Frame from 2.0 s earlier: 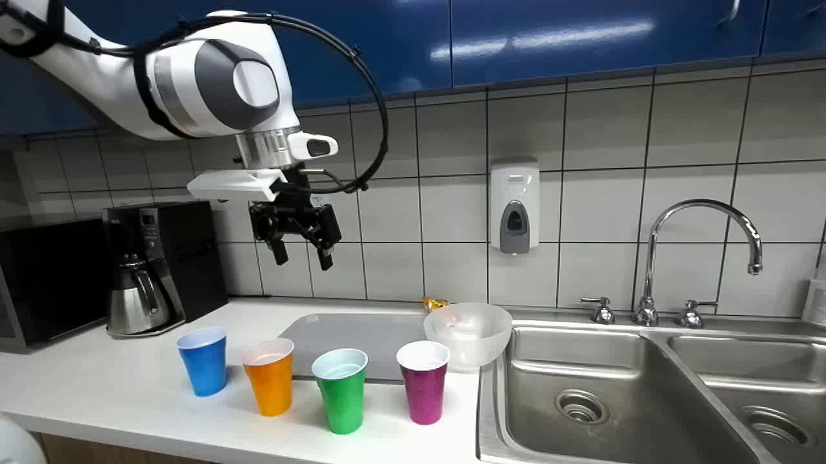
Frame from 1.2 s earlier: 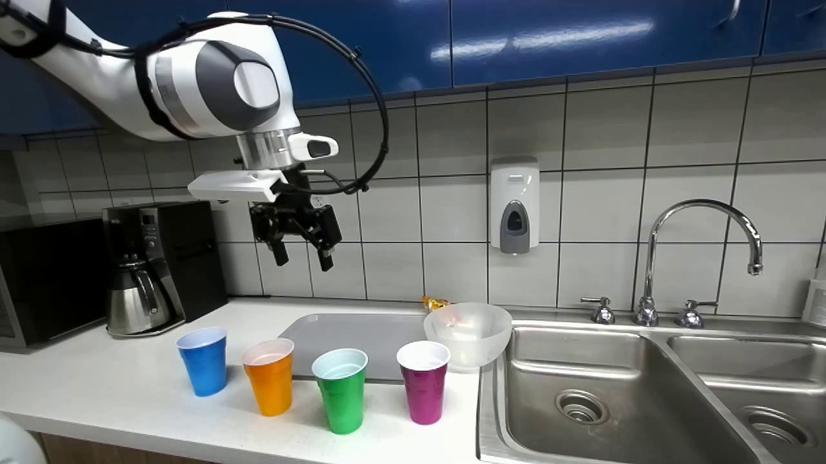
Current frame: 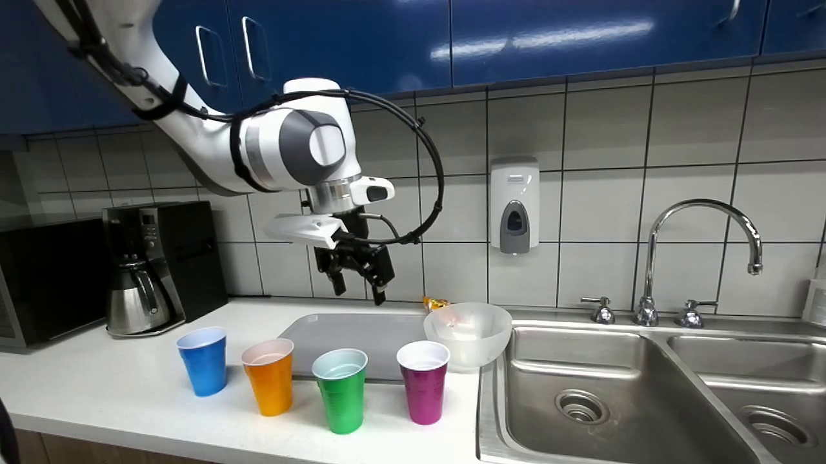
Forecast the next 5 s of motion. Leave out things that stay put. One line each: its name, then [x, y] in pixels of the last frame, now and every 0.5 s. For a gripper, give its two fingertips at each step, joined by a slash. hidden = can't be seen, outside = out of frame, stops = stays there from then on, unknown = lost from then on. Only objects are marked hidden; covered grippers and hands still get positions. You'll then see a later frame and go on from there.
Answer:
purple plastic cup: [423, 382] [423, 382] [423, 382] [423, 382] [423, 382] [423, 382] [423, 382] [424, 380] [425, 371] [420, 347] [411, 335]
gripper: [380, 301]/[342, 294] [397, 316]/[362, 306] [408, 333]/[375, 324] [423, 344]/[390, 334] [428, 357]/[395, 347] [426, 359]/[393, 349] [426, 368]/[402, 360] [413, 367]/[408, 366] [416, 359]/[415, 358] [411, 334]/[409, 334] [398, 321]/[397, 321]

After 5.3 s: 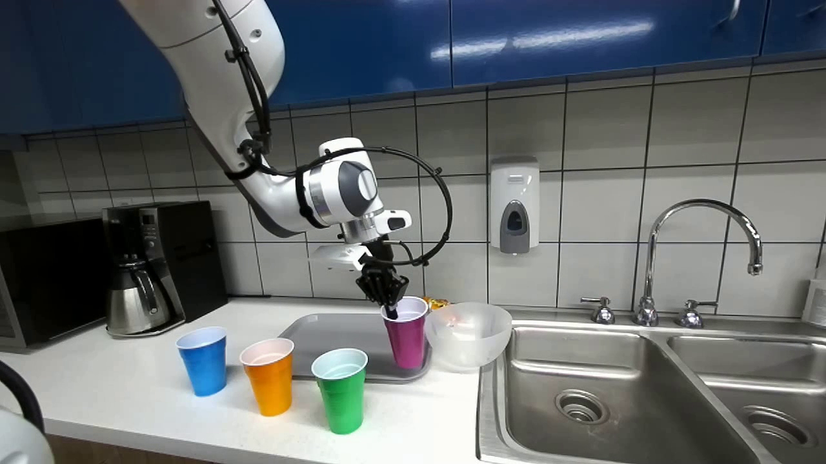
gripper: [394, 320]/[393, 320] [392, 322]/[391, 322] [395, 323]/[394, 323] [393, 325]/[392, 325] [392, 329]/[389, 329] [401, 328]/[381, 327] [402, 311]/[371, 309] [387, 304]/[356, 303] [365, 306]/[331, 304] [344, 326]/[309, 322] [345, 340]/[315, 332]

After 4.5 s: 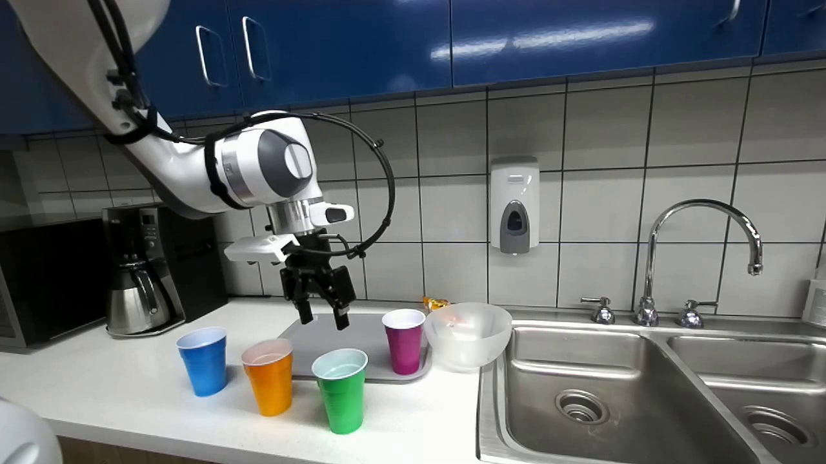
green plastic cup: [341, 389] [341, 389] [341, 389] [341, 389] [341, 389] [342, 387] [344, 367] [345, 339] [346, 312] [350, 306] [359, 308]
gripper: [344, 327]/[309, 323] [346, 341]/[315, 332] [346, 356]/[318, 345] [345, 371]/[319, 359] [340, 375]/[327, 369] [336, 373]/[336, 373] [336, 361]/[335, 361] [337, 323]/[337, 323] [338, 295]/[338, 295] [343, 295]/[342, 295] [352, 298]/[351, 298]

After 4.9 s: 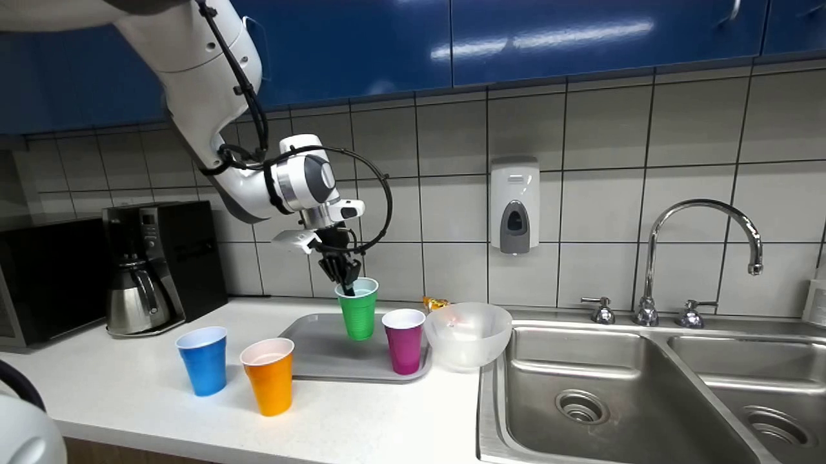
green plastic cup: [357, 308] [365, 311] [371, 314] [374, 317] [375, 319] stops
gripper: [351, 298]/[350, 298] [359, 302]/[358, 302] [366, 305]/[365, 305] [368, 308]/[367, 308] [369, 309]/[368, 309] [371, 311]/[370, 311] [377, 308]/[363, 307] [373, 290]/[350, 290] [371, 287]/[346, 288] [348, 291]/[322, 290] [334, 294]/[301, 294]

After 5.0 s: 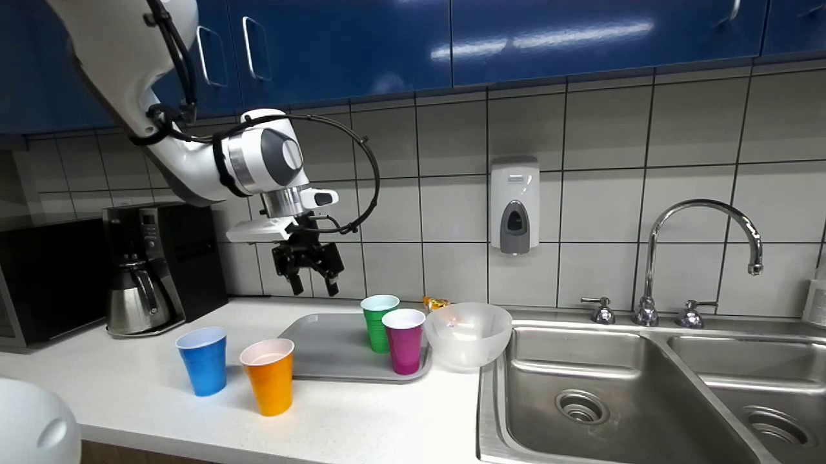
orange plastic cup: [270, 375] [270, 375] [270, 375] [270, 375] [270, 375] [270, 375] [270, 375] [264, 376] [239, 368] [240, 344] [260, 324]
gripper: [334, 294]/[301, 294] [332, 302]/[292, 303] [330, 313]/[285, 316] [323, 327]/[277, 330] [317, 340]/[272, 343] [315, 356]/[271, 358] [309, 369]/[274, 371] [293, 375]/[284, 375] [255, 368]/[254, 368] [256, 344]/[255, 344] [280, 320]/[279, 320]

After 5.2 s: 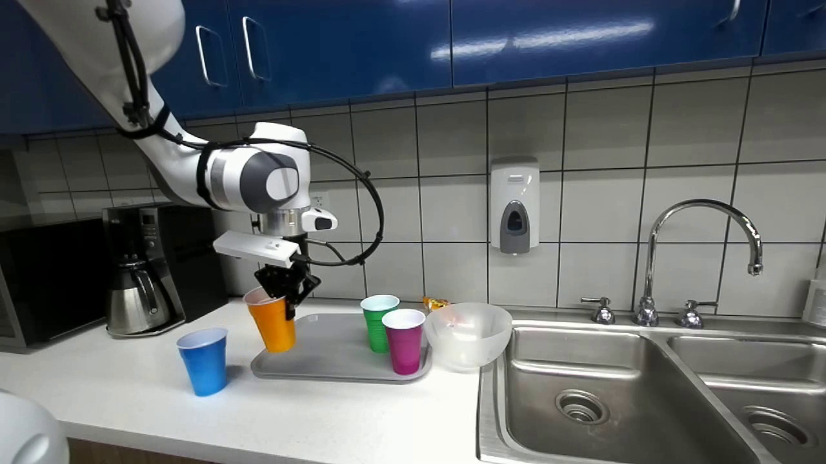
orange plastic cup: [271, 318] [294, 327] [314, 331] [328, 333] [332, 334] [327, 336] stops
gripper: [291, 318]/[290, 318] [310, 327]/[309, 327] [329, 331]/[328, 331] [344, 333]/[343, 332] [347, 334]/[346, 333] [341, 334]/[340, 334] [337, 337]/[337, 337] [339, 339]/[333, 337] [345, 336]/[319, 330] [349, 319]/[314, 313] [341, 301]/[303, 296]

